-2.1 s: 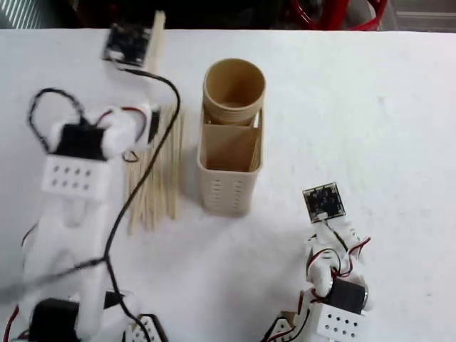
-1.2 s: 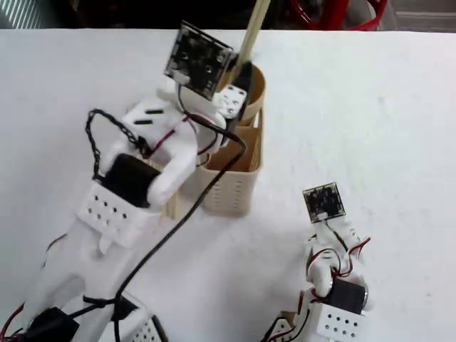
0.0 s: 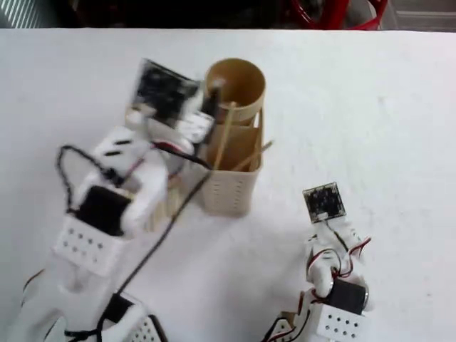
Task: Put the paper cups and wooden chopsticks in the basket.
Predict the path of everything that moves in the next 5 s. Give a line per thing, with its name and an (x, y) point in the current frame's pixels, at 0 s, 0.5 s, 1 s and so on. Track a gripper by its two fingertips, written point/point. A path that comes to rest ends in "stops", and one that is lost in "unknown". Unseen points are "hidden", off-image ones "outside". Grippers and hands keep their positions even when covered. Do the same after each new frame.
wooden chopstick: (223, 143) (243, 143) stops
left gripper: (202, 81)/(218, 83) (80, 107)/(104, 108) (117, 143)/(135, 144) (123, 154)/(138, 156) (120, 158)/(135, 159) (124, 159)/(138, 161) (131, 159)/(144, 162) (130, 161)/(140, 162) (131, 152)/(141, 153) (129, 138)/(143, 140) (132, 148)/(147, 151)

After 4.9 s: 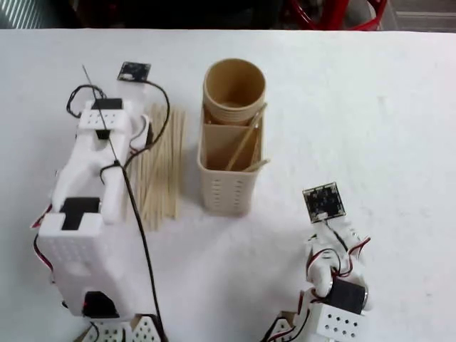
wooden chopstick: (153, 174) (153, 174) (152, 174) (150, 173) (149, 172) (148, 172) (146, 167) (140, 155) (134, 144) (146, 129) (187, 111)
left gripper: (133, 148)/(147, 150) (132, 150)/(147, 152) (135, 160)/(145, 161) (138, 164)/(145, 166) (135, 155)/(144, 157) (132, 152)/(144, 154) (134, 164)/(148, 166) (131, 153)/(142, 154) (129, 141)/(137, 142) (143, 128)/(150, 130) (180, 113)/(189, 116)

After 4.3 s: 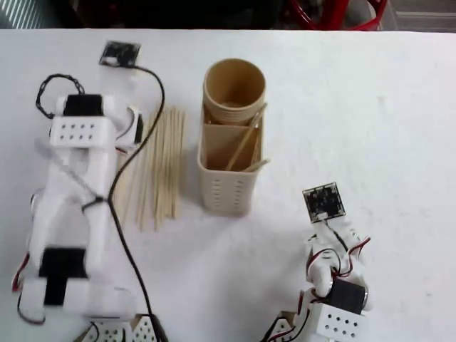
wooden chopstick: (130, 137) (171, 119) (211, 100) (251, 82) (209, 138) stops
left gripper: (128, 134)/(134, 135) (165, 119)/(174, 122) (203, 104)/(213, 108) (241, 88)/(253, 94) (232, 104)/(252, 112) (110, 83)/(131, 85) (87, 145)/(112, 146) (104, 150)/(123, 151) (120, 154)/(132, 156) (124, 157)/(131, 158) (123, 156)/(130, 158)

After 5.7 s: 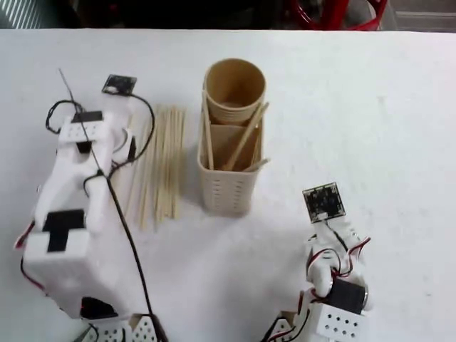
wooden chopstick: (123, 161) (127, 161) (130, 161) (134, 156) (141, 133) (168, 91) (233, 74) (259, 104) (230, 138) (224, 145) (224, 145)
left gripper: (121, 156)/(129, 157) (125, 159)/(133, 160) (129, 161)/(137, 163) (134, 159)/(141, 161) (139, 136)/(146, 138) (163, 93)/(171, 95) (229, 66)/(240, 70) (240, 88)/(250, 93) (139, 63)/(151, 67) (120, 129)/(135, 132) (128, 151)/(142, 154)

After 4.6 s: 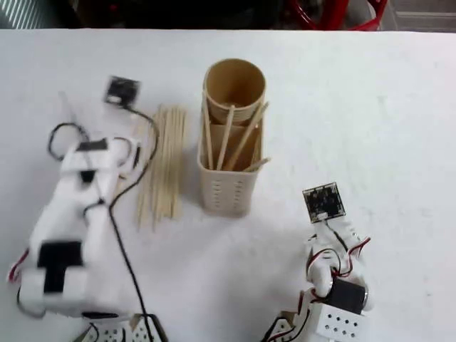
wooden chopstick: (157, 168) (157, 168) (157, 168) (157, 168) (157, 168) (157, 168) (157, 168) (158, 168) (161, 168) (161, 168) (145, 152)
wooden chopstick: (146, 170) (147, 170) (148, 170) (150, 170) (152, 170) (152, 170) (148, 170) (142, 170) (143, 170) (143, 170) (137, 170)
left gripper: (120, 147)/(136, 150) (130, 152)/(144, 155) (138, 157)/(151, 161) (143, 162)/(152, 165) (144, 159)/(154, 163) (147, 162)/(159, 166) (147, 162)/(156, 165) (145, 162)/(154, 165) (150, 165)/(161, 169) (154, 167)/(162, 170) (142, 150)/(149, 152)

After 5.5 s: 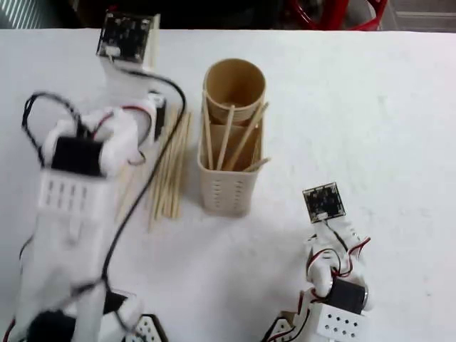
wooden chopstick: (151, 71) (222, 61) (237, 70) (233, 121) (240, 140) (241, 144) stops
wooden chopstick: (137, 170) hidden hidden hidden (137, 170) (137, 170) (137, 170) (137, 170) (136, 147) (136, 118) (135, 101)
left gripper: (147, 76)/(155, 77) (217, 62)/(229, 65) (232, 68)/(242, 73) (195, 86)/(213, 91) (123, 119)/(144, 122) (117, 136)/(135, 138) (128, 148)/(142, 151) (138, 161)/(149, 163) (137, 144)/(146, 147) (133, 121)/(141, 123) (130, 107)/(138, 109)

